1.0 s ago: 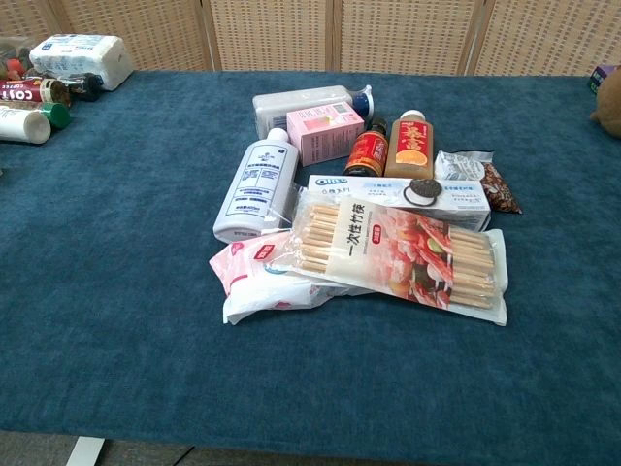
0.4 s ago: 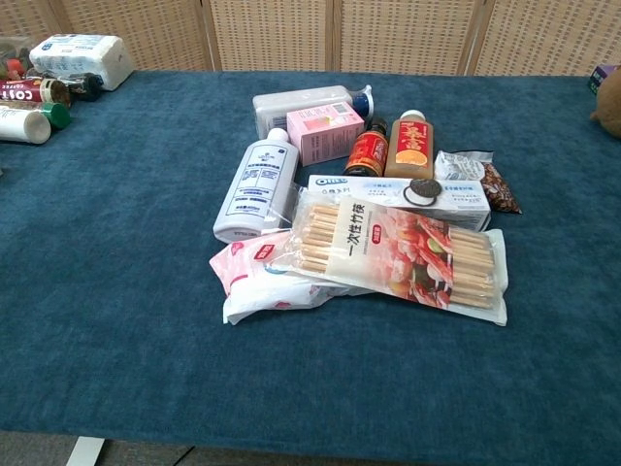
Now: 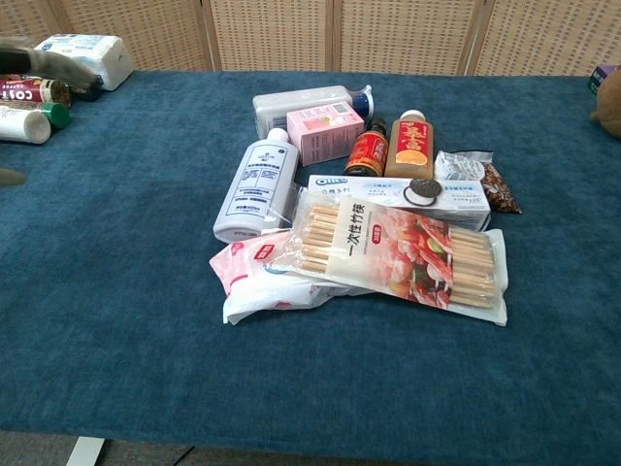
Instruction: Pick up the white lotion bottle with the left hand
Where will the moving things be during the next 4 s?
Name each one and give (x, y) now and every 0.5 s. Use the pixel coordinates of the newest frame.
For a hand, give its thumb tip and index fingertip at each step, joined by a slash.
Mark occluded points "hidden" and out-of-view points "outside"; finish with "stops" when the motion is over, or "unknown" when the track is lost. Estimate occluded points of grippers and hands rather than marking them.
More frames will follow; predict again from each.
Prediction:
white lotion bottle: (258, 187) (258, 187) (253, 188) (227, 186) (206, 176) (206, 178) (206, 178) (200, 162) (186, 122)
pink and white wet wipes pack: (286, 274) (286, 274) (284, 274) (271, 272) (256, 270) stops
left robot hand: (23, 179)/(98, 84) (190, 209)/(255, 129) (255, 235)/(314, 167) (201, 227)/(262, 162) (99, 194)/(156, 125) (104, 177)/(149, 100) (150, 197)/(189, 128) (178, 192)/(207, 127) (176, 154)/(193, 90)

